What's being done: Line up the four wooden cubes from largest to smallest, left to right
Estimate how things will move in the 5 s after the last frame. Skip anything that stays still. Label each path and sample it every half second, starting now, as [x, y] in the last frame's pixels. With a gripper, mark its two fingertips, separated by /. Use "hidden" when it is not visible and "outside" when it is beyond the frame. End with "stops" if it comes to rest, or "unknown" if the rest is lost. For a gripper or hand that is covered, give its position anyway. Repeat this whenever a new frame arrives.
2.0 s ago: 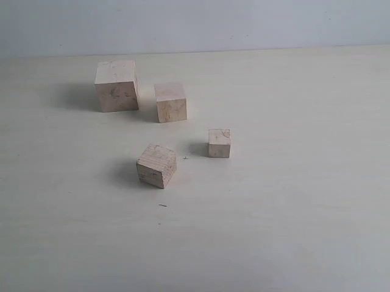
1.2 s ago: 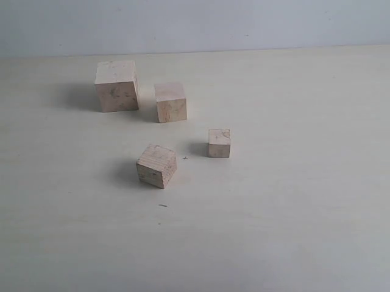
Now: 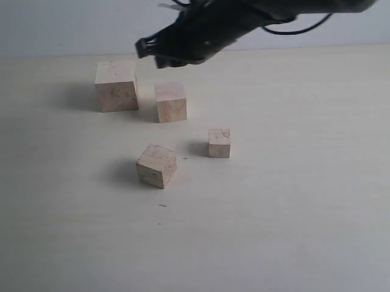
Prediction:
largest wooden cube: [117, 86] [117, 86] [117, 86] [117, 86] [109, 88] [109, 88] [100, 106] [73, 167] [77, 171] [82, 170] [82, 170]
robot's right gripper: [153, 62]/[165, 60] [84, 73]/[130, 58] [87, 76]/[131, 63] [98, 77]/[143, 67] [84, 89]/[129, 76] [85, 91]/[127, 79] [92, 96]/[129, 80] [84, 181]/[94, 148] [93, 185]/[101, 152] [104, 190]/[113, 150] [141, 56]/[178, 12]

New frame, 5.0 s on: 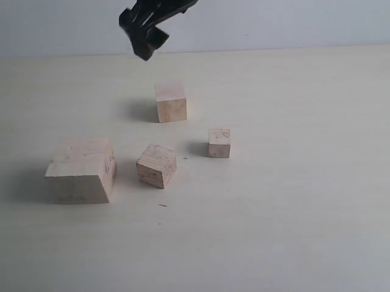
second-largest wooden cube: [171, 102] [171, 102] [171, 102] [156, 138] [141, 174] [153, 152] [136, 165] [130, 172] [125, 172] [122, 173] [122, 173]
third-largest wooden cube: [157, 165] [157, 165] [157, 165] [157, 165] [157, 165] hidden [171, 129] stops
robot's right gripper: [141, 56]/[178, 12] [159, 86]/[205, 71] [149, 102]/[190, 94] [92, 90]/[117, 70] [127, 196]/[141, 166] [152, 162]/[163, 132] [129, 180]/[137, 146] [130, 191]/[135, 157] [121, 194]/[123, 159] [120, 193]/[122, 158] [116, 197]/[122, 149]

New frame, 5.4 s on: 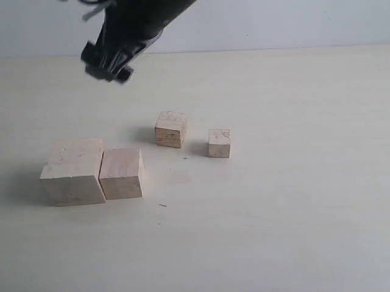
third-largest wooden cube: [171, 129] [168, 127] [165, 124] [177, 162] [155, 176] stops
smallest wooden cube: [219, 143] [219, 143] [219, 143] [219, 143] [219, 143] [219, 143] [219, 143] [219, 143] [217, 146] [205, 159] [193, 172]
robot's right gripper: [97, 69]/[130, 16] [166, 122]/[194, 85] [170, 133]/[184, 110] [178, 170]/[183, 144] [157, 192]/[160, 164] [155, 191]/[158, 163] [154, 194]/[158, 157] [213, 102]/[236, 65] [214, 154]/[224, 118] [207, 129]/[212, 108] [192, 182]/[192, 159]

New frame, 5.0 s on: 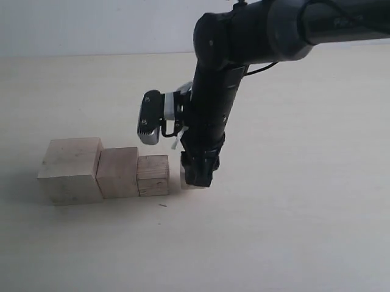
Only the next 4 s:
smallest wooden cube: [193, 172] [181, 179] [177, 178] stops
robot's right gripper: [192, 182]/[192, 159] [178, 192]/[179, 169] [176, 194]/[176, 171] [172, 176]/[178, 124] [285, 1]/outside [346, 184]/[348, 182] outside outside outside

